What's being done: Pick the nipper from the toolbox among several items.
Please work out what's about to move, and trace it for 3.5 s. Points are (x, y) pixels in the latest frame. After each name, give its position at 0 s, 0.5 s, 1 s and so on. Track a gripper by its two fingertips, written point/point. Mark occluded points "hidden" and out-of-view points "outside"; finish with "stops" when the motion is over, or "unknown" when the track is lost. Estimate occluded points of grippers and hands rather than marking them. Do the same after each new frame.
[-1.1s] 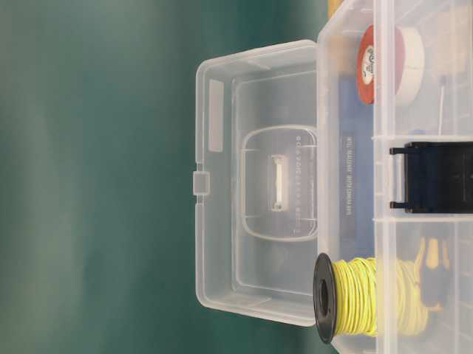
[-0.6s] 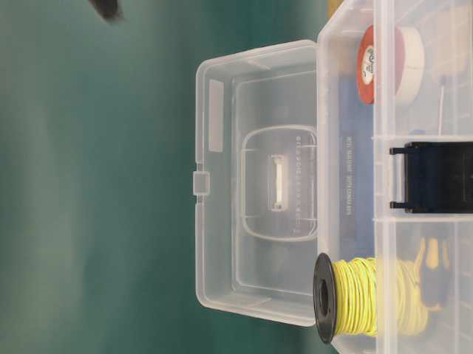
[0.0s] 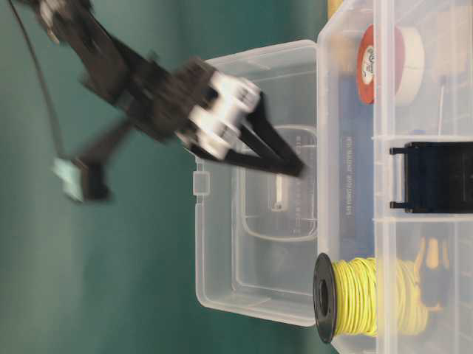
blue-handled nipper: (432, 188) (432, 188) (407, 189) (307, 193) hidden hidden hidden hidden
black robot gripper: (305, 170)/(300, 174) (410, 176)/(398, 178) (403, 178)/(397, 179) (319, 180)/(314, 182) (378, 176)/(375, 178) (437, 172)/(436, 175) (419, 136)/(417, 139) (284, 52)/(279, 56)

